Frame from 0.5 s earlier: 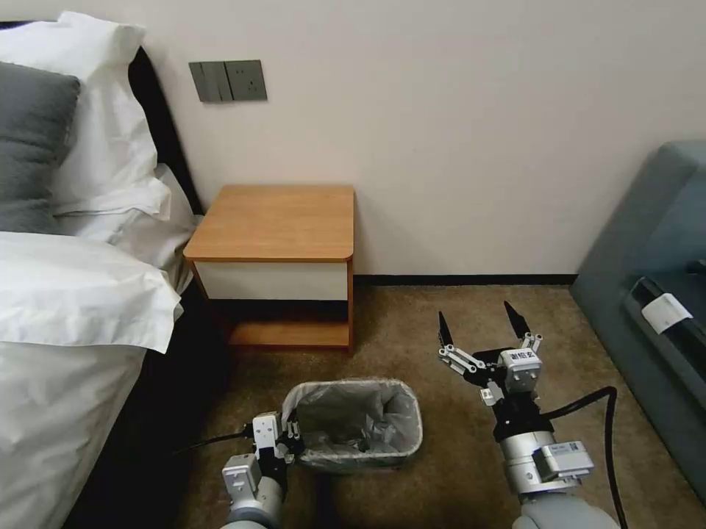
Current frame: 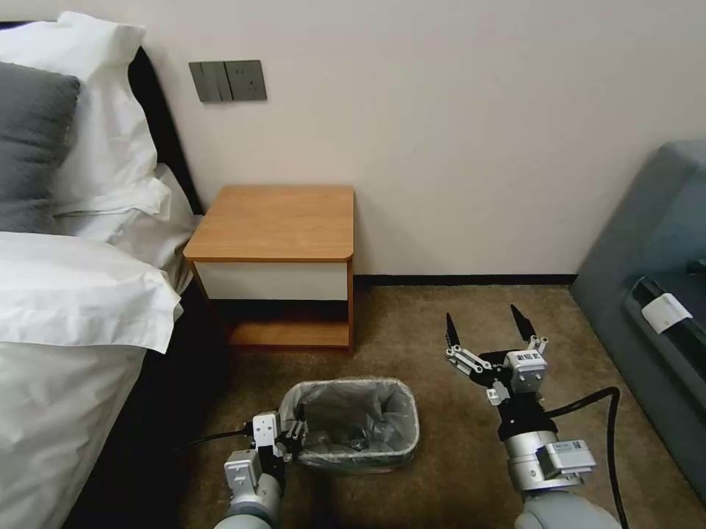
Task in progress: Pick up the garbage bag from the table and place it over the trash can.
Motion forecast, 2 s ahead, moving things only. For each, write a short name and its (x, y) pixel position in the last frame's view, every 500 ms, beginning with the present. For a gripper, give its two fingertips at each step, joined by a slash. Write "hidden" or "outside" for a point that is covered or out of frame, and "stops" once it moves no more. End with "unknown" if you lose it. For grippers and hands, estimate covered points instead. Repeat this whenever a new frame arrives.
robot's left gripper: (278, 410)/(302, 406) (257, 405)/(305, 400) (206, 358)/(261, 355) (155, 377)/(221, 372) (157, 377)/(222, 373)
robot's right gripper: (512, 309)/(450, 317) (508, 310)/(445, 318) (500, 331)/(439, 336) (516, 357)/(454, 360) (516, 356)/(454, 359)

